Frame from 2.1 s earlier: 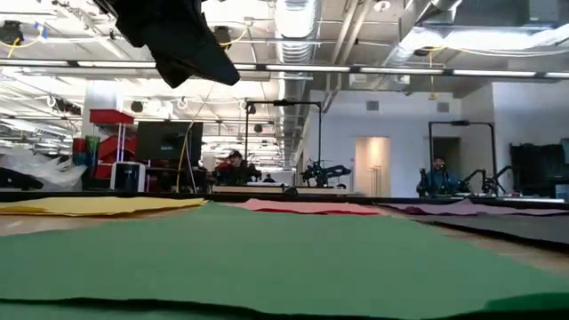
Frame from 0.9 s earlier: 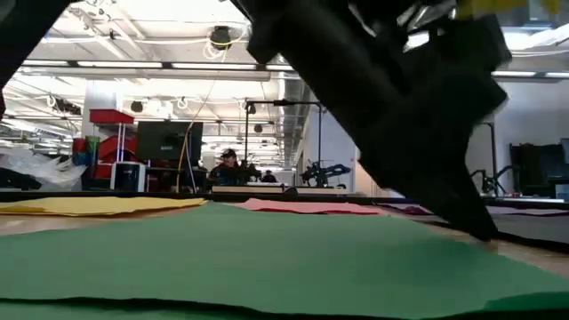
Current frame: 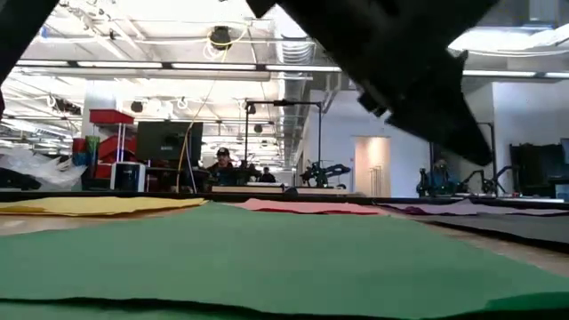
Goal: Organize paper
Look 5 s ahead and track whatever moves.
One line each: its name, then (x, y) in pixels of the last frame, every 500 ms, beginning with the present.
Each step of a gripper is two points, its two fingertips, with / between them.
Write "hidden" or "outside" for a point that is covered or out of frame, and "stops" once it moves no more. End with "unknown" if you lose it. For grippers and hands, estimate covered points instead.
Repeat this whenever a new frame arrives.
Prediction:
dark gray paper sheet: (516, 228) (516, 228) (516, 228) (517, 228) (521, 227) (536, 226) stops
left gripper: (484, 165)/(492, 160) (489, 236)/(496, 230) (492, 85)/(499, 81) outside outside outside (311, 6)/(313, 1) (279, 31)/(282, 20) (127, 93)/(131, 87) (48, 142)/(54, 138) (19, 181)/(26, 178)
right gripper: outside outside outside outside (478, 235)/(491, 236) (529, 234)/(541, 234) (531, 219)/(543, 220) outside outside outside (521, 263)/(538, 266)

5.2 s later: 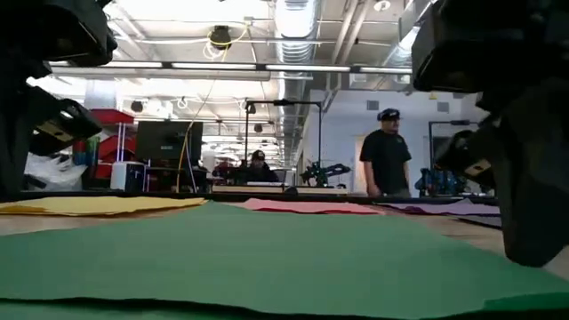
green paper sheet: (262, 258) (260, 260) (259, 262) (257, 264) stops
left gripper: (7, 196)/(15, 195) outside outside outside outside outside outside outside outside (192, 29)/(193, 22) (160, 60)/(161, 53)
right gripper: (521, 263)/(538, 266) (521, 263)/(538, 266) (521, 263)/(537, 266) (521, 263)/(537, 267) (522, 263)/(538, 267) (535, 266)/(551, 270) (548, 269)/(564, 273) (547, 232)/(561, 235) (546, 196)/(558, 196) (507, 12)/(514, 9) (460, 62)/(459, 56)

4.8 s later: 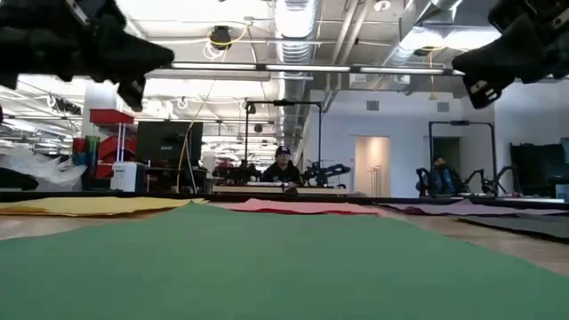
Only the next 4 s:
left gripper: (172, 60)/(173, 52) (142, 60)/(142, 53) (152, 76)/(153, 70) (156, 81)/(156, 75) stops
right gripper: (453, 66)/(453, 60) (469, 56)/(469, 51) (458, 72)/(458, 67) (436, 103)/(436, 98) (434, 108)/(434, 101) stops

